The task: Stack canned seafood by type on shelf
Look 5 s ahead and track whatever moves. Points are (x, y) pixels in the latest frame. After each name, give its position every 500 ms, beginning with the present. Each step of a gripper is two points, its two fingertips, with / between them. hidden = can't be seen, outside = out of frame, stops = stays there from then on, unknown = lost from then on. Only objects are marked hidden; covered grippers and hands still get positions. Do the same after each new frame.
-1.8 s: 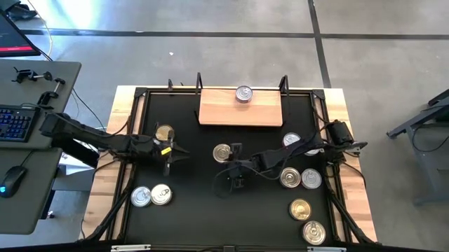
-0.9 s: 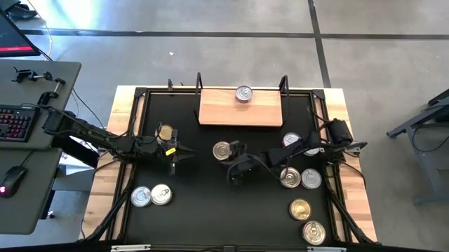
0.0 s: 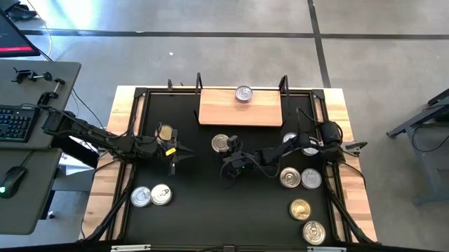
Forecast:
left gripper: (194, 155)/(194, 151) (194, 155)/(194, 151) (194, 155)/(194, 151) (194, 155)/(194, 151) (194, 155)/(194, 151) (194, 155)/(194, 151) (195, 156)/(194, 151) (196, 158)/(195, 152) (197, 160)/(195, 152) (205, 159)/(203, 148) (217, 156)/(215, 140)
right gripper: (224, 137)/(217, 152) (225, 137)/(215, 152) (222, 137)/(216, 153) (218, 137)/(217, 153) (219, 134)/(215, 150) (229, 135)/(219, 149) (227, 137)/(220, 152) (223, 137)/(217, 154) (219, 138)/(215, 155) (222, 144)/(218, 161) (231, 155)/(226, 171)

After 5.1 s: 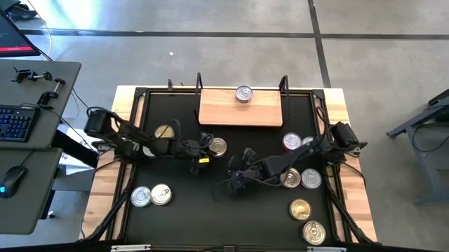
silver can with blue label: (217, 147) (220, 148) (222, 153) (223, 154) (223, 155) (229, 147) (241, 126) (244, 121) (249, 116) (257, 108) (262, 101)
left gripper: (220, 155)/(217, 139) (222, 156)/(220, 139) (222, 162)/(223, 145) (222, 163)/(223, 146) (222, 163)/(224, 148) (216, 161)/(216, 145) (202, 154)/(201, 138) (200, 154)/(200, 138) (194, 153)/(195, 138) (189, 154)/(191, 139) (185, 155)/(188, 140)
right gripper: (232, 157)/(227, 173) (232, 160)/(229, 176) (225, 150)/(221, 165) (225, 149)/(220, 164) (226, 149)/(219, 163) (233, 140)/(223, 152) (248, 122)/(234, 130) (251, 117)/(236, 123) (257, 113)/(242, 119) (265, 108)/(249, 107) (270, 104)/(254, 98)

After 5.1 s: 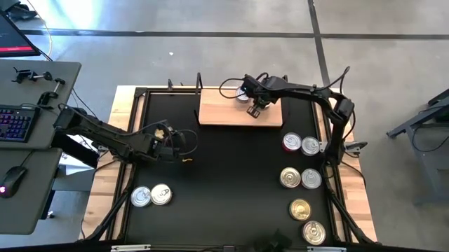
gold can: (300, 209) (300, 209) (300, 209) (300, 209) (300, 209) (300, 209) (300, 209) (297, 209) (283, 206) (253, 185) (234, 161)
left gripper: (184, 155)/(188, 140) (184, 155)/(188, 140) (184, 155)/(188, 140) (185, 156)/(189, 141) (185, 156)/(189, 141) (187, 156)/(190, 141) (188, 157)/(192, 142) (189, 165)/(195, 150) (192, 177)/(199, 162) (192, 186)/(200, 171) (200, 179)/(204, 164)
right gripper: (271, 103)/(255, 97) (272, 99)/(257, 93) (274, 99)/(257, 92) (276, 99)/(256, 91) (272, 104)/(252, 99) (261, 129)/(244, 136) (281, 172)/(271, 189) (300, 200)/(284, 213) (286, 197)/(274, 212) (255, 176)/(247, 193) (241, 165)/(234, 180)

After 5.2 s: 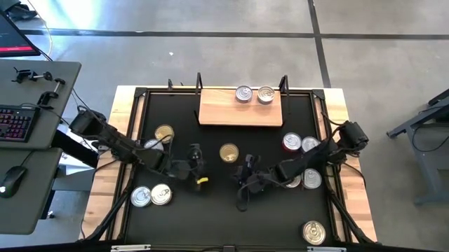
gold can: (229, 153) (229, 152) (228, 151) (223, 154) (220, 157) (219, 156) stops
left gripper: (205, 176)/(206, 160) (220, 166)/(217, 150) (232, 158)/(224, 143) (228, 161)/(218, 146) (226, 164)/(216, 150) (225, 163)/(214, 149) stops
right gripper: (238, 162)/(231, 177) (242, 166)/(236, 176) (245, 169)/(240, 175) (240, 171)/(238, 173) (237, 171)/(236, 173) (237, 171)/(236, 173) (237, 171)/(236, 173) (237, 171)/(236, 174) (238, 168)/(236, 174) (234, 160)/(232, 173) (227, 152)/(223, 168)

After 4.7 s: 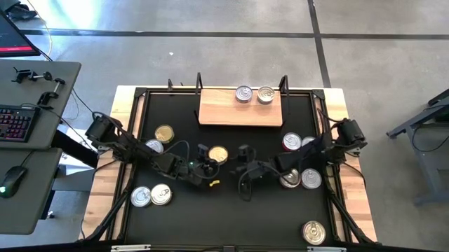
gold can: (218, 155) (217, 154) (212, 151) (213, 150) (214, 150) (212, 154) (208, 157) (208, 157) (216, 144) (217, 120) (215, 109)
left gripper: (224, 162)/(213, 149) (222, 161)/(211, 148) (218, 158)/(206, 145) (218, 158)/(208, 143) (218, 158)/(209, 143) (216, 162)/(209, 146) (210, 166)/(208, 148) (209, 166)/(207, 148) (194, 164)/(196, 148) (180, 163)/(186, 147) (180, 159)/(185, 149)
right gripper: (232, 155)/(229, 172) (224, 149)/(218, 165) (219, 146)/(213, 162) (228, 152)/(224, 169) (231, 159)/(230, 174) (224, 161)/(223, 174) (214, 153)/(212, 169) (210, 149)/(206, 166) (219, 136)/(211, 152) (219, 113)/(213, 128) (217, 102)/(210, 117)

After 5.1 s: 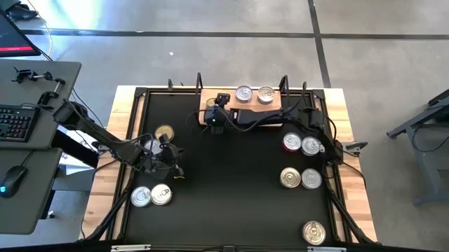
gold can: (214, 107) (215, 104) (213, 97) stops
left gripper: (180, 158)/(184, 149) (187, 153)/(188, 150) (188, 153)/(189, 150) (188, 153)/(189, 150) (188, 153)/(188, 151) (188, 154)/(189, 152) (189, 154)/(189, 152) (189, 154)/(190, 152) (190, 154)/(191, 152) stops
right gripper: (217, 100)/(210, 115) (219, 97)/(210, 111) (218, 90)/(208, 104) (232, 88)/(221, 100) (244, 88)/(233, 99) (249, 92)/(236, 101) (247, 93)/(234, 103) (238, 121)/(233, 131) (235, 157)/(235, 160) stops

